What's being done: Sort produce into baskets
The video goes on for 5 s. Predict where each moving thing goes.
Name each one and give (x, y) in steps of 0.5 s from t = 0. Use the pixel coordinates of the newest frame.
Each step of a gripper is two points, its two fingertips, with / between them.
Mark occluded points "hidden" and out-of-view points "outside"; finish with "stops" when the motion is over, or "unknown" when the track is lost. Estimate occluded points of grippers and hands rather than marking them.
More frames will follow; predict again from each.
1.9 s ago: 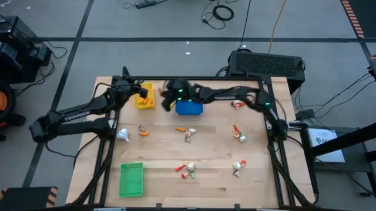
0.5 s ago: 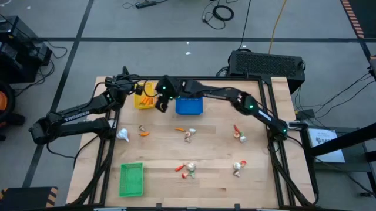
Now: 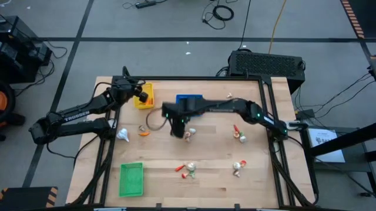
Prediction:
robot's left gripper: (140, 81)/(143, 83) (138, 83)/(141, 86) (133, 84)/(136, 87) (133, 84)/(136, 87) (133, 84)/(136, 87) (133, 84)/(136, 87) (133, 84)/(136, 87) (136, 82)/(139, 85) (139, 81)/(142, 84) stops
robot's right gripper: (177, 124)/(179, 119) (180, 132)/(181, 126) (179, 130)/(180, 125) (180, 132)/(181, 127) (180, 131)/(180, 130) (165, 127)/(166, 126) (147, 103)/(148, 103) (146, 92)/(146, 91) (147, 95)/(147, 94) stops

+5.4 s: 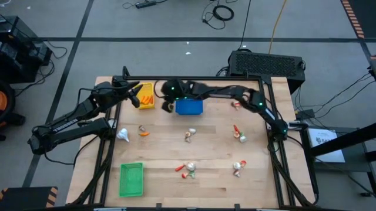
red toy carrot: (236, 129) (236, 129) (236, 129) hidden (239, 131) hidden hidden hidden hidden (144, 101) (146, 101)
robot's right gripper: (162, 96)/(163, 94) (205, 104)/(206, 101) (229, 118)/(231, 116) (234, 130)/(239, 126) (233, 130)/(238, 126) (235, 128)/(235, 128) (211, 111)/(211, 111) (176, 91)/(176, 91) (147, 94)/(147, 94) (141, 96)/(142, 96) (141, 97)/(143, 95)

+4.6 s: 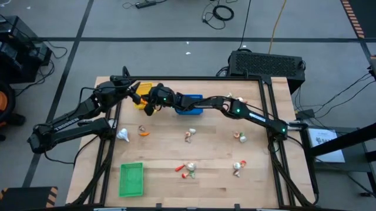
red toy carrot: (180, 168) (180, 168) (180, 168) hidden hidden hidden hidden hidden hidden hidden (146, 97)
red-capped toy mushroom: (185, 175) (185, 175) (185, 175) hidden hidden hidden hidden hidden (194, 183) (198, 180) (200, 177)
robot's left gripper: (137, 79)/(140, 82) (137, 79)/(140, 82) (137, 80)/(140, 83) (137, 80)/(140, 83) (137, 80)/(140, 83) (137, 80)/(140, 83) (139, 85)/(142, 88) (144, 91)/(146, 94) (143, 90)/(146, 94) (143, 90)/(146, 94) (140, 88)/(143, 91)
robot's right gripper: (141, 96)/(142, 95) (141, 98)/(143, 96) (157, 111)/(157, 107) (182, 139)/(182, 135) (175, 170)/(174, 167) (175, 174)/(173, 168) (176, 173)/(174, 166) (177, 173)/(175, 166) (177, 168)/(176, 164) (163, 148)/(163, 148) (147, 105)/(147, 104)

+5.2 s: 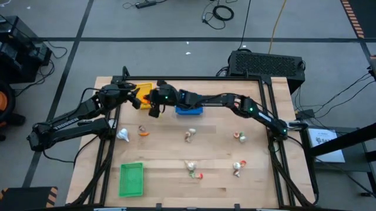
orange toy carrot: (144, 134) (144, 134) (144, 134) (144, 134) (144, 134) (144, 134) (144, 133) (147, 131) (147, 122) (146, 112) (145, 101)
robot's right gripper: (144, 97)/(145, 96) (144, 98)/(144, 97) (144, 98)/(146, 95) (142, 114)/(143, 109) (144, 132)/(144, 127) (146, 136)/(146, 129) (147, 134)/(147, 132) (150, 132)/(150, 132) (147, 110)/(147, 110) (147, 100)/(147, 99) (147, 101)/(149, 97)

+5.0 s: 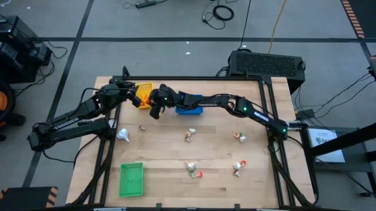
robot's right gripper: (147, 101)/(149, 97) (167, 103)/(169, 98) (209, 100)/(210, 95) (240, 103)/(242, 98) (247, 111)/(247, 106) (246, 107)/(246, 102) (246, 104)/(246, 100) (248, 106)/(247, 101) (246, 105)/(246, 105) (249, 105)/(249, 105) (203, 87)/(203, 87)

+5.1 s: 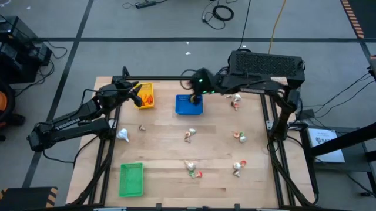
robot's left gripper: (139, 82)/(142, 85) (133, 79)/(137, 82) (133, 79)/(137, 82) (134, 80)/(138, 82) (144, 93)/(147, 95) (150, 107)/(152, 111) (147, 123)/(148, 127) (147, 127)/(148, 132) (145, 126)/(145, 130) stops
robot's right gripper: (190, 88)/(190, 88) (154, 93)/(154, 93) (146, 97)/(147, 96) (147, 101)/(149, 98) (177, 96)/(178, 94) (194, 99)/(194, 98) (204, 124)/(204, 124) (207, 134)/(207, 133) stops

